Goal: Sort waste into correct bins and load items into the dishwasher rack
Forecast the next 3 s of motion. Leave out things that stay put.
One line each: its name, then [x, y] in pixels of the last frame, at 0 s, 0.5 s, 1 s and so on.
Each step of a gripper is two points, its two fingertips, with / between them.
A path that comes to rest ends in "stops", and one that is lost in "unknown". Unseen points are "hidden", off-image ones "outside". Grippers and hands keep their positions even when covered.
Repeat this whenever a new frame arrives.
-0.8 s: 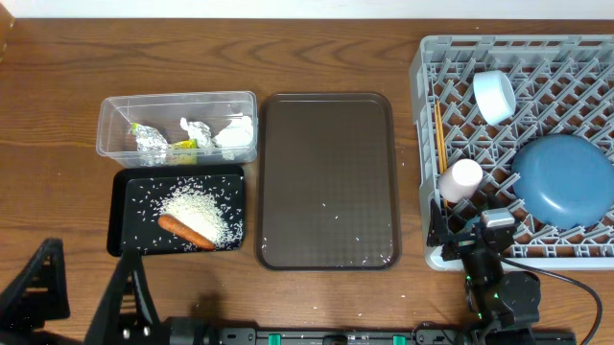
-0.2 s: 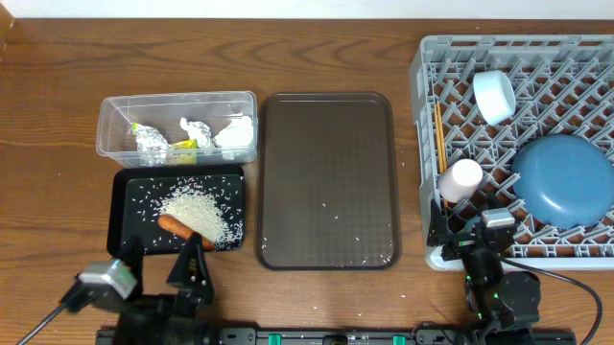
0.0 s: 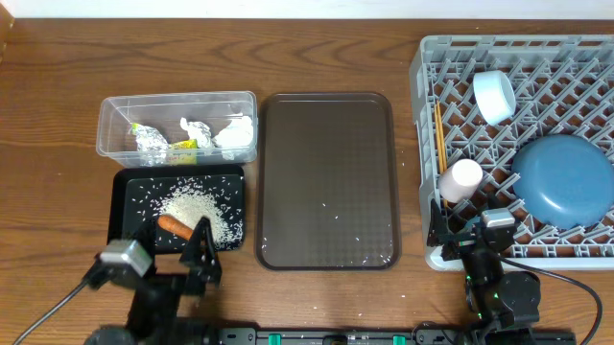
robot's left gripper: [155, 216]/[207, 217] [177, 188]/[222, 187] [180, 195]/[227, 195] [172, 194]/[222, 195] stops

